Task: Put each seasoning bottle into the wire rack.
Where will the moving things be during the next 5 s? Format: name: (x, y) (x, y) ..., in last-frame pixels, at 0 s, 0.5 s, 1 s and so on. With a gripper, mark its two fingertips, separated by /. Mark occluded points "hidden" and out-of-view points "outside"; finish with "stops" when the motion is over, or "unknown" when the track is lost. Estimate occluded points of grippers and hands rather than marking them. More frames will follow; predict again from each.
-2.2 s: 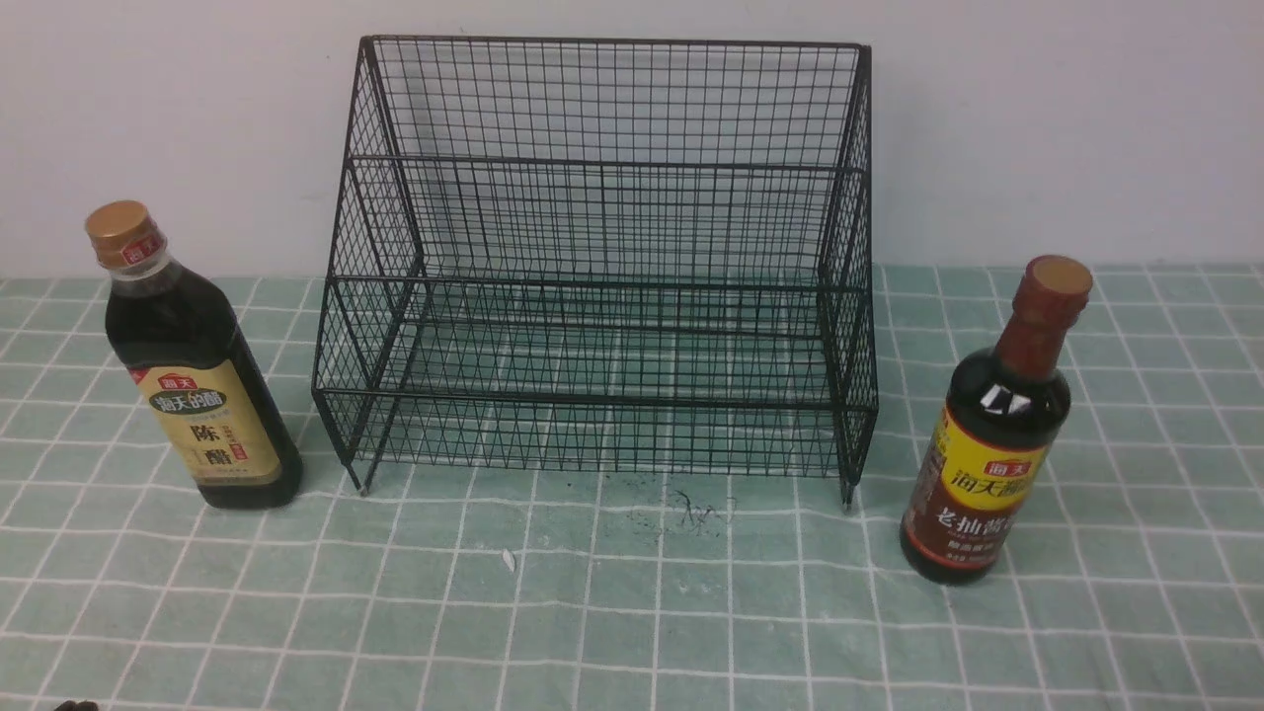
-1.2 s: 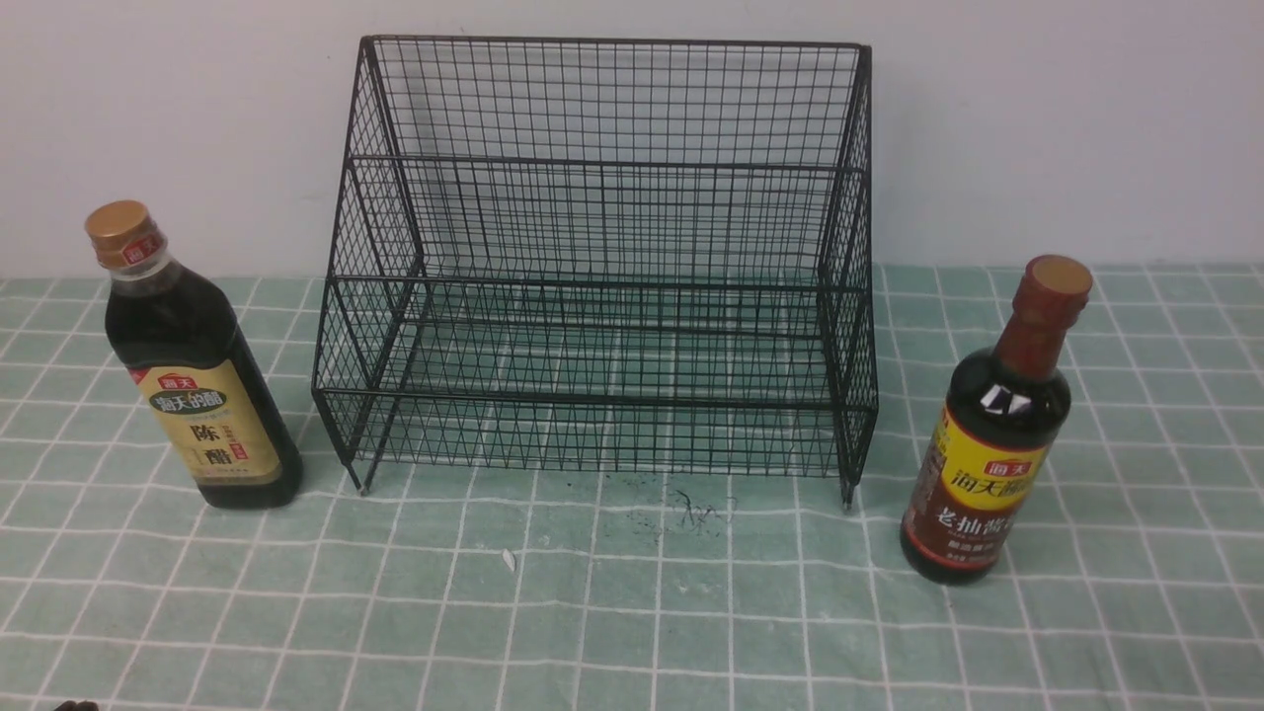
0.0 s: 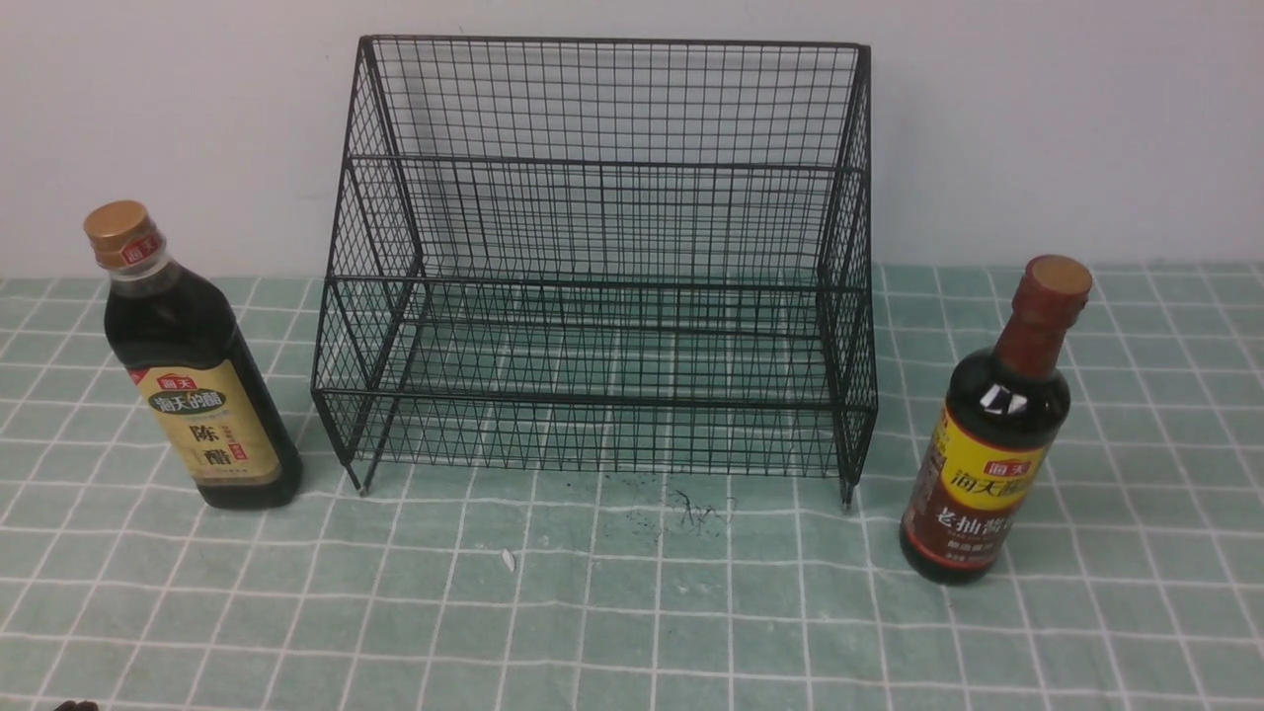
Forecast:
soy sauce bottle with red neck: (993, 429) (993, 429) (993, 429) (993, 429) (951, 362) (882, 251) (812, 141) (806, 169) (789, 222) (776, 234) (768, 237)
right gripper: outside outside (1072, 326)/(1080, 306) (1024, 321)/(1046, 298) outside outside outside (790, 69)/(816, 51) (762, 124)/(787, 103) outside outside

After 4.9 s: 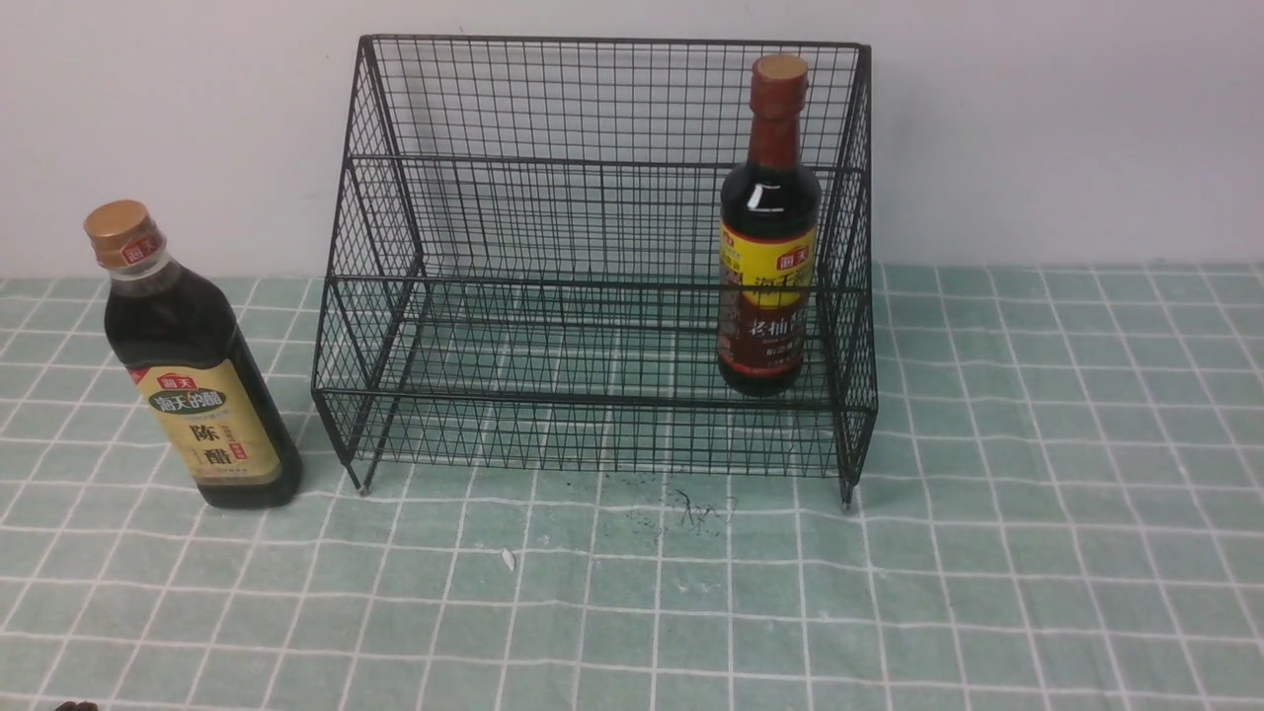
left gripper: (67, 703)/(89, 703) (67, 703)/(89, 703) (67, 703)/(89, 703) (67, 703)/(89, 703) (67, 703)/(89, 703) (67, 703)/(89, 703) (67, 703)/(89, 703) (43, 671)/(65, 671) outside outside outside

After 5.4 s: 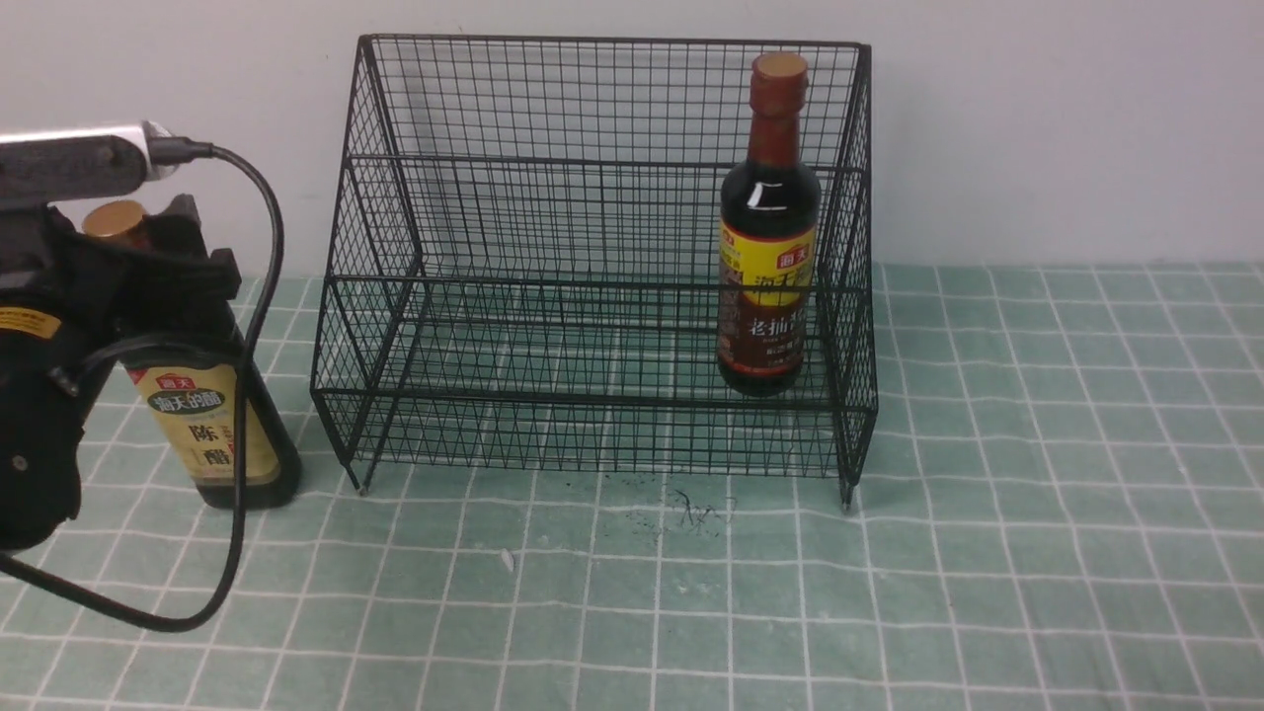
vinegar bottle with gold cap: (196, 367) (191, 312) (209, 113) (361, 111) (419, 182) (457, 226) (462, 230) stops
left gripper: (87, 233)/(186, 217) (103, 229)/(174, 221) outside outside outside (398, 97)/(447, 93) (394, 112)/(428, 114) (391, 126)/(409, 134) (247, 334)/(263, 341) (137, 498)/(156, 502) (28, 662)/(49, 663)

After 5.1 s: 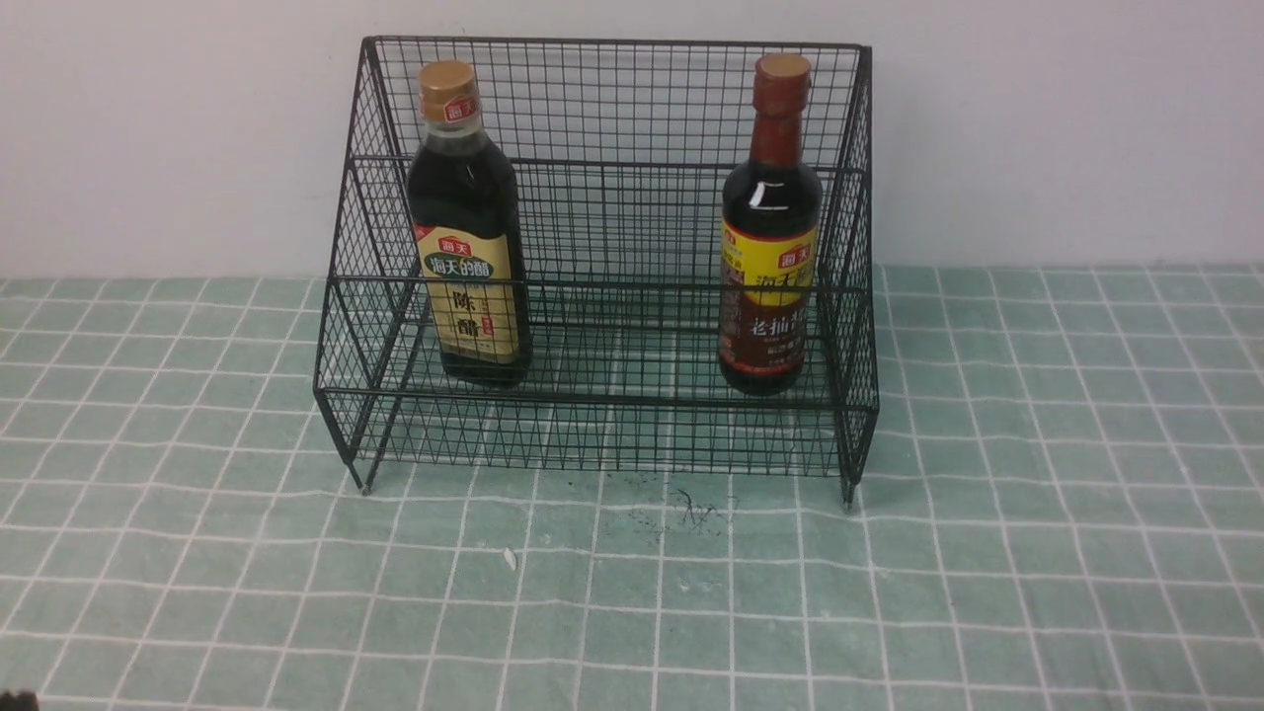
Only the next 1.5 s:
left gripper: (6, 695)/(28, 695) (37, 705)/(61, 705) stops

